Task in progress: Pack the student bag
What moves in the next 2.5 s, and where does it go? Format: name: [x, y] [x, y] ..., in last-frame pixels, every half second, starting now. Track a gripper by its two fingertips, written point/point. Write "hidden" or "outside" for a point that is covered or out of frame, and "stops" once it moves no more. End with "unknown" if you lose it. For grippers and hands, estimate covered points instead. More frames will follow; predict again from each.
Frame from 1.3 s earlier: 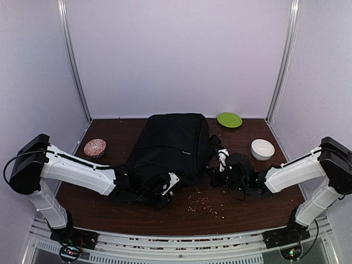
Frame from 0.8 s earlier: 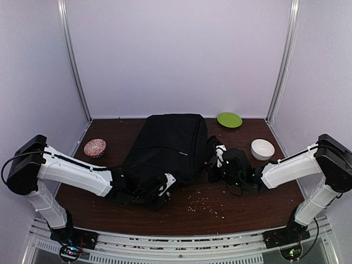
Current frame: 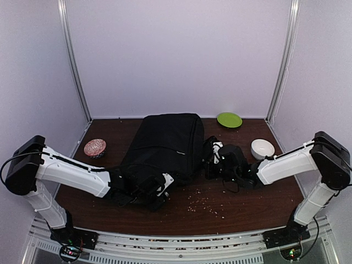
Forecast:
left gripper: [173, 182]/[171, 186] [170, 179]/[167, 186] [159, 170]/[157, 180] [144, 161]/[142, 167] [148, 154]/[146, 159] [93, 112]/[92, 122]
right gripper: [202, 161]/[203, 164] [202, 160]/[204, 165] [206, 164]/[209, 170] [207, 171]/[210, 176] [212, 164]/[214, 170] [246, 124]/[243, 136]

